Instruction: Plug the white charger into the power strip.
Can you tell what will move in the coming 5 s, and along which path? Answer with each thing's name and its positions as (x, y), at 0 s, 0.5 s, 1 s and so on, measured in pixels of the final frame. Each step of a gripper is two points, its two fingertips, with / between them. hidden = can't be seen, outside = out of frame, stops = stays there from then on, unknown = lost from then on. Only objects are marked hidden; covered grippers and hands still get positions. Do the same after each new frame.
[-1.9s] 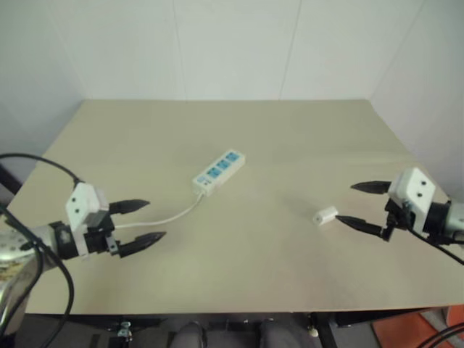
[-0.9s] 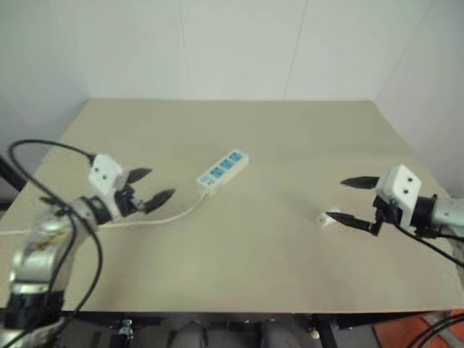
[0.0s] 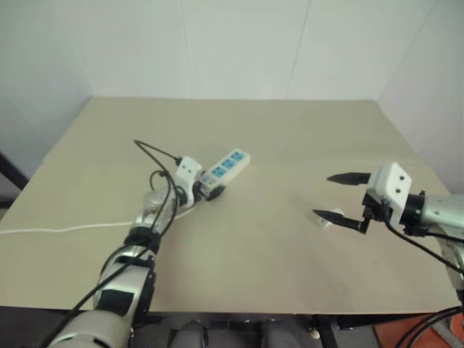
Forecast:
white power strip with blue sockets: (224, 172) (230, 170) (239, 178) (260, 245) (262, 240) (264, 240) stops
white charger: (329, 217) (329, 217) (329, 217) (329, 217) (329, 217) (329, 217) hidden hidden (276, 193) (264, 204) (249, 218)
left gripper: (205, 174)/(225, 186) (211, 175)/(229, 183) (219, 178)/(236, 192) (235, 226)/(239, 257) (236, 225)/(242, 254) (237, 225)/(244, 254) (238, 226)/(245, 254) stops
right gripper: (326, 179)/(312, 210) (325, 178)/(310, 210) (324, 175)/(309, 207) (324, 173)/(310, 204) (324, 186)/(319, 219) (321, 201)/(334, 229) (314, 208)/(331, 236) (318, 214)/(327, 232) (277, 193)/(279, 207) (254, 197)/(254, 211) (240, 211)/(238, 224)

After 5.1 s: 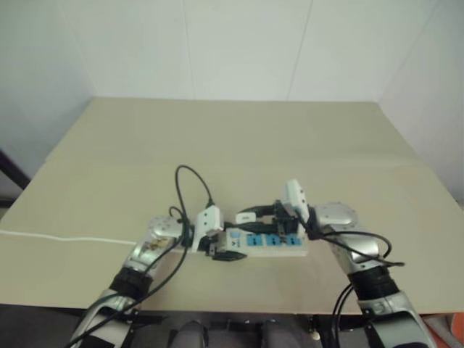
white charger: (246, 220) (246, 223) (249, 221) (251, 223) (252, 224) (252, 222) (253, 225) (254, 228) stops
left gripper: (241, 227)/(247, 256) (241, 227)/(247, 256) (241, 227)/(247, 256) (241, 227)/(248, 256) (241, 227)/(248, 256) (240, 227)/(246, 256) (240, 227)/(246, 256) (239, 228)/(246, 257) (239, 228)/(244, 257) (238, 228)/(244, 257) (225, 227)/(228, 258)
right gripper: (237, 213)/(235, 226) (238, 215)/(236, 228) (241, 213)/(238, 226) (243, 215)/(241, 228) (243, 215)/(241, 228) (244, 214)/(242, 225) (245, 216)/(243, 229) (246, 219)/(244, 232) (245, 219)/(243, 240) (243, 219)/(242, 249) (248, 218)/(246, 249)

